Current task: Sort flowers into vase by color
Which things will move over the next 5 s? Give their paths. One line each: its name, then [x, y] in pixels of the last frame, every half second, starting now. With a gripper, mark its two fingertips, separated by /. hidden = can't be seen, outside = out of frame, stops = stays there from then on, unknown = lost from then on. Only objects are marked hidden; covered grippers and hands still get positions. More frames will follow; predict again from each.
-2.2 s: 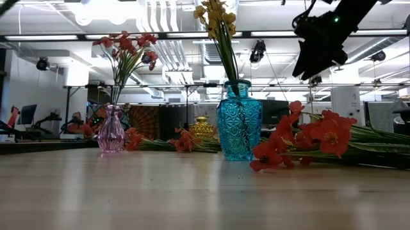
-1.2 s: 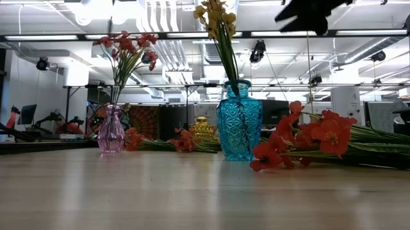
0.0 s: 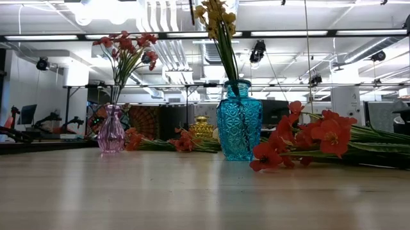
orange flower bunch: [192, 10] [208, 10] [208, 10] [208, 10] hidden hidden hidden hidden [213, 52] [209, 58] [207, 62]
robot's left gripper: outside outside outside outside outside outside outside [97, 3]/outside stops
robot's right gripper: outside outside outside outside outside outside outside [220, 24]/[220, 25] [210, 48]/[210, 49] [206, 58]/[206, 58] [206, 58]/[206, 58]

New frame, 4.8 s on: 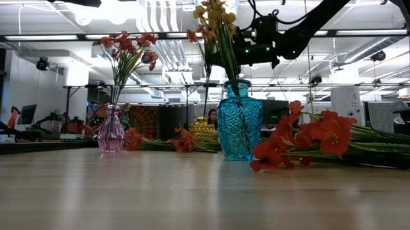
orange flower bunch: [207, 61] [207, 64] [207, 65] [208, 78] [209, 83] [213, 86] stops
robot's left gripper: [99, 3]/outside [99, 3]/outside [99, 3]/outside [99, 3]/outside [99, 3]/outside [100, 4]/outside [101, 5]/outside [102, 5]/outside [106, 5]/outside [106, 5]/outside outside
robot's right gripper: [206, 58]/[206, 58] [206, 59]/[206, 60] [205, 63]/[206, 64] [204, 64]/[207, 67] [207, 64]/[211, 69] [214, 64]/[219, 71] [226, 65]/[232, 72] [240, 63]/[247, 70] [284, 73]/[292, 78] [313, 81]/[322, 86] [352, 109]/[364, 111]

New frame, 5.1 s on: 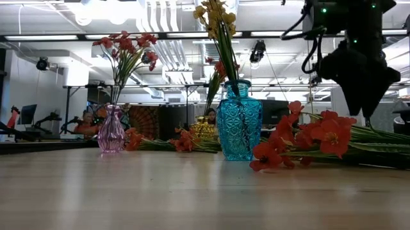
red flower bunch: [362, 144] [362, 144] [362, 144] [361, 139] [325, 77] [288, 22] hidden hidden hidden [137, 2] [134, 3]
robot's right gripper: [356, 115]/[369, 116] [368, 144]/[384, 142] [376, 154]/[385, 154] [376, 151]/[377, 150] [323, 80]/[324, 80] outside outside outside outside outside outside

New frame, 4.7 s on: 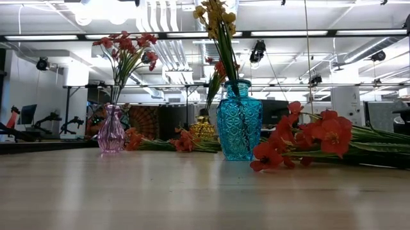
red flower bunch: [137, 2] [131, 4] [117, 10] [97, 19] [109, 18] [117, 21] [121, 32] [124, 41] [126, 47] [126, 53] [126, 57]
robot's left gripper: outside outside outside [125, 2]/[125, 2] outside [131, 29]/[131, 29] [129, 43]/[129, 43] [130, 55]/[130, 55] [132, 59]/[132, 59] [132, 64]/[132, 64] [130, 66]/[131, 66]

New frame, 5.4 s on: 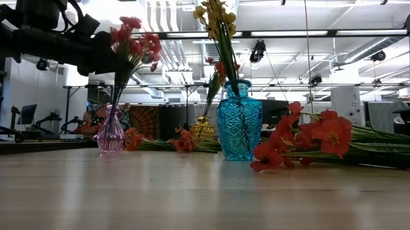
robot's left gripper: [129, 68]/[132, 66] [126, 79]/[130, 77] [119, 79]/[122, 78] [104, 74]/[105, 69] [113, 52]/[113, 43] [100, 20]/[98, 9] outside outside outside stops
robot's right gripper: outside outside outside outside [291, 43]/[295, 51] [288, 91]/[297, 94] [271, 121]/[277, 121] [261, 137]/[270, 136] [263, 154]/[273, 151] [270, 151]/[271, 151] [278, 99]/[279, 99]

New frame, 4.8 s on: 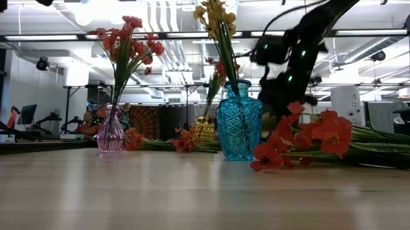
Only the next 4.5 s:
yellow flower bunch: [277, 126] [274, 56] [272, 24] [264, 12] [251, 13] [242, 19] [241, 26] [239, 35] [241, 48] [244, 57]
robot's right gripper: [280, 129]/[281, 129] [269, 59]/[270, 59] [265, 12]/[265, 13] outside outside outside outside [231, 7]/[230, 13] [233, 20]/[231, 30] [253, 35]/[250, 50]

